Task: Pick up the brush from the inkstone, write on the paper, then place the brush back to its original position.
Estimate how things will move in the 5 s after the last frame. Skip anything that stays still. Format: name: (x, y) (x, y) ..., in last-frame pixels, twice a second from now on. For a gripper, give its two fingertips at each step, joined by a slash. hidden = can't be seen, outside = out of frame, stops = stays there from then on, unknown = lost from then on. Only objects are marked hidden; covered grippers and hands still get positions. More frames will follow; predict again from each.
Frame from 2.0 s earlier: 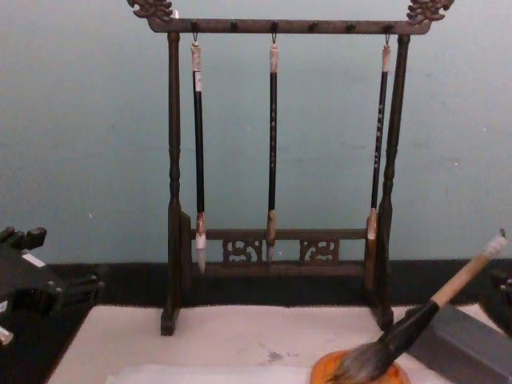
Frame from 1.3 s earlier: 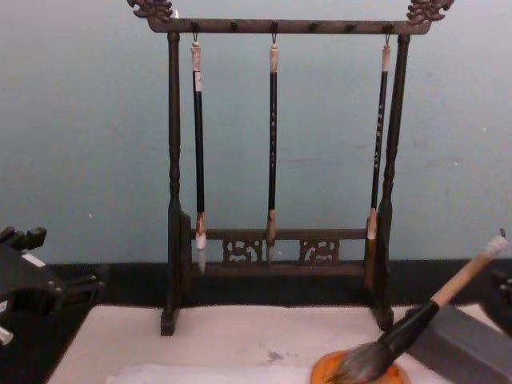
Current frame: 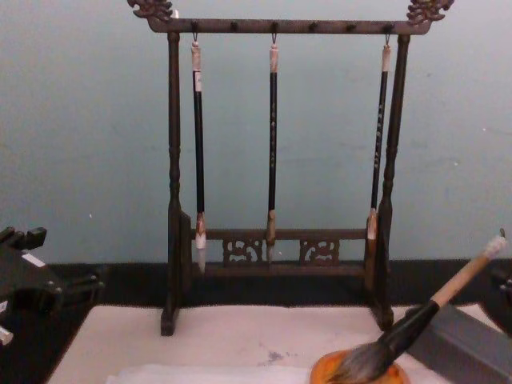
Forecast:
large calligraphy brush with wooden and black handle: (415, 320) (415, 320) (415, 320) (415, 320) (415, 320) (415, 320) (415, 320) (415, 320) (415, 320) (415, 321) (414, 310)
right gripper: (494, 276)/(510, 252) (501, 263)/(510, 261) (506, 253)/(510, 268) outside (482, 243)/(510, 286) (472, 241)/(502, 285) (459, 239)/(491, 285) (447, 237)/(479, 285) (449, 245)/(471, 277) (454, 253)/(462, 266) (450, 237)/(458, 250)

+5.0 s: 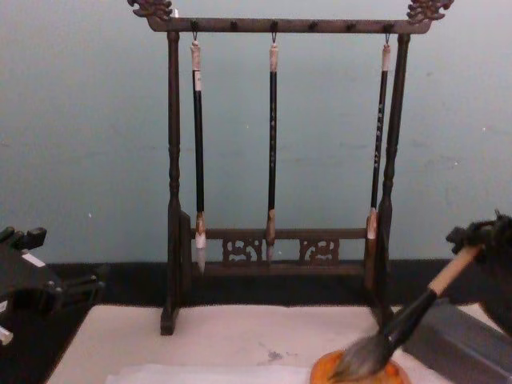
large calligraphy brush with wooden and black handle: (414, 310) (404, 258) (365, 232) (331, 260) (314, 314) (334, 322) (339, 304) (316, 303) (308, 315) (324, 309) (331, 281)
right gripper: (450, 237)/(458, 250) (426, 169)/(433, 181) (371, 121)/(375, 132) (320, 145)/(323, 153) (286, 208)/(290, 210) (305, 219)/(309, 222) (310, 197)/(314, 200) (286, 197)/(290, 201) (277, 212)/(281, 216) (296, 204)/(300, 208) (313, 171)/(317, 175)

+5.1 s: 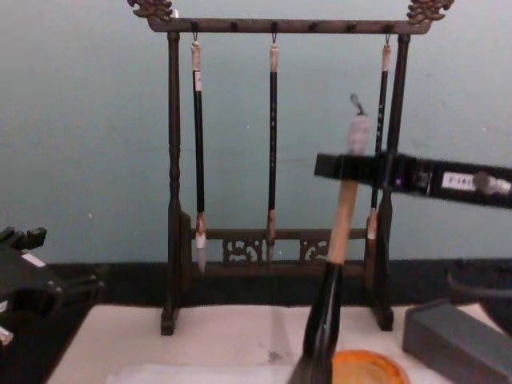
large calligraphy brush with wooden and black handle: (333, 275) (357, 241) (402, 227) (425, 265) (427, 301) (418, 316) (413, 315) (412, 319) stops
right gripper: (316, 164)/(320, 169) (369, 127)/(374, 139) (437, 133)/(444, 148) (472, 187)/(478, 201) (472, 231)/(479, 245) (458, 247)/(465, 260) (448, 245)/(456, 259) (446, 247)/(454, 261) (444, 247)/(455, 264) (439, 240)/(464, 274) (438, 234)/(471, 278)

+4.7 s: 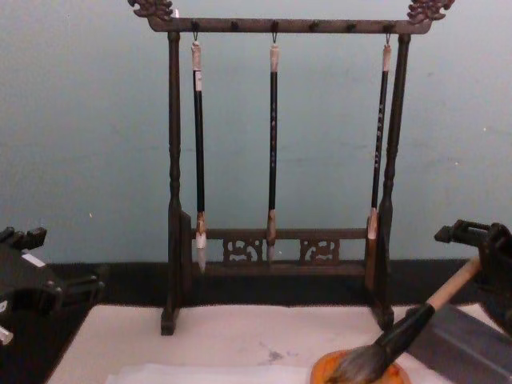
right gripper: (437, 236)/(469, 279) (439, 233)/(472, 278) (452, 229)/(484, 272) (460, 222)/(491, 255) (436, 236)/(486, 241) (428, 267)/(498, 248) (432, 265)/(502, 253) stops

